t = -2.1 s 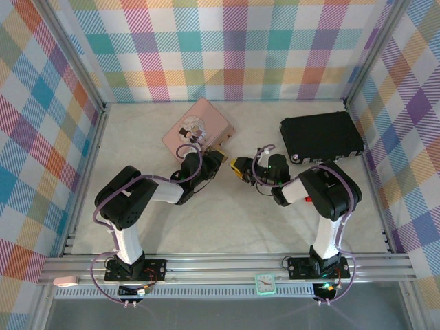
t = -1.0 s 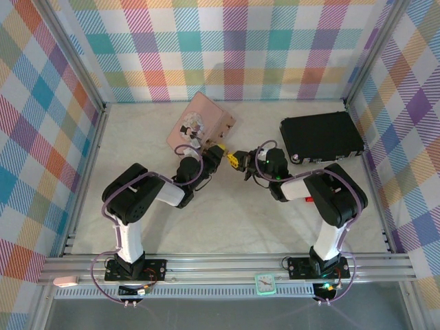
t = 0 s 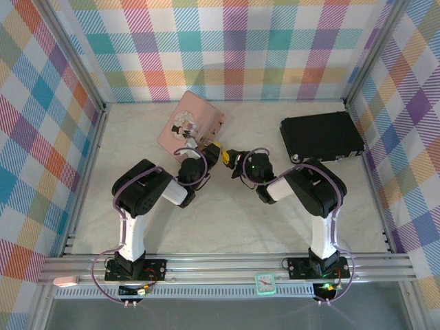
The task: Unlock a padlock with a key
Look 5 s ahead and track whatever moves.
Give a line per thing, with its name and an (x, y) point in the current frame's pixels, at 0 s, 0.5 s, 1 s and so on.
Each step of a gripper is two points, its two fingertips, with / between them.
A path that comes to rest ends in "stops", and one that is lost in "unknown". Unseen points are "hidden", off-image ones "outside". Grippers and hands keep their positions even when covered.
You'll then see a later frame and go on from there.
pink tin box: (191, 128) (195, 133) (196, 135) (197, 138) (197, 138) (196, 138) (196, 136) (197, 135) (199, 137) (203, 141) (206, 144)
brass padlock: (212, 143) (212, 153) hidden hidden hidden hidden hidden (209, 148) (210, 149) (216, 159) (219, 172)
small metal key: (223, 151) (222, 161) (223, 166) (225, 171) (223, 168) (222, 166) (221, 162) (220, 158) (220, 157) (226, 171) (225, 181)
robot's left gripper: (219, 144)/(220, 144) (219, 152)/(220, 151) (220, 160)/(221, 159) (220, 160)/(221, 159) (220, 160)/(221, 159) (220, 160)/(221, 159) (218, 160)/(219, 159) (218, 153)/(219, 153) (216, 150)/(217, 149) (223, 163)/(224, 163) (219, 174)/(222, 172)
robot's right gripper: (224, 150)/(224, 150) (222, 157)/(222, 159) (225, 167)/(226, 173) (225, 168)/(226, 172) (224, 166)/(224, 166) (223, 164)/(223, 165) (221, 164)/(221, 164) (222, 158)/(222, 158) (220, 155)/(220, 155) (229, 162)/(227, 171) (231, 168)/(237, 177)

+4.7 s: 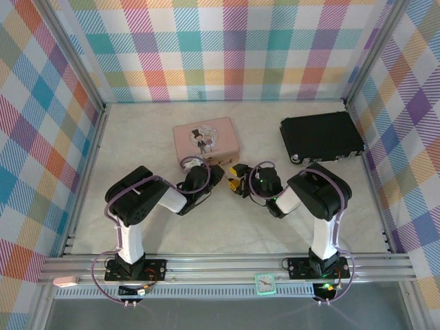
brass padlock: (221, 170) (218, 173) (216, 175) hidden hidden hidden (212, 175) (213, 174) (212, 173) (211, 173) (203, 171)
small metal key: (228, 179) (223, 182) (220, 184) hidden hidden hidden hidden hidden (218, 181) (218, 180) (210, 176)
robot's left gripper: (223, 168)/(224, 167) (215, 176)/(221, 172) (186, 166)/(197, 157) (181, 169)/(191, 159) (183, 169)/(191, 161) (191, 171)/(198, 165) (211, 165)/(212, 164) (210, 164)/(210, 164) (209, 164)/(209, 164) (207, 163)/(207, 163) (199, 161)/(199, 161)
robot's right gripper: (232, 166)/(231, 176) (229, 164)/(237, 171) (212, 179)/(224, 174) (214, 188)/(223, 178) (216, 178)/(217, 176) (214, 178)/(215, 176) (214, 180)/(215, 178) (210, 179)/(218, 173) (231, 144)/(248, 145) (228, 142)/(242, 147) (229, 143)/(242, 149)

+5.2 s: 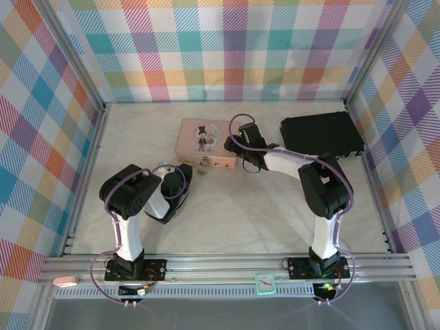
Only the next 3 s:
brass padlock: (198, 171) (196, 174) (212, 197) (219, 202) stops
small metal key: (206, 174) (203, 178) (215, 205) (220, 211) stops
robot's left gripper: (189, 163)/(190, 163) (187, 165)/(187, 165) (212, 181)/(212, 181) (220, 190)/(225, 189) (195, 168)/(212, 166) (133, 160)/(152, 155) (130, 164)/(148, 161)
robot's right gripper: (231, 142)/(244, 148) (229, 139)/(247, 144) (243, 152)/(266, 151) (261, 163)/(286, 162) (288, 162)/(313, 163) (293, 158)/(316, 158) (294, 158)/(317, 159)

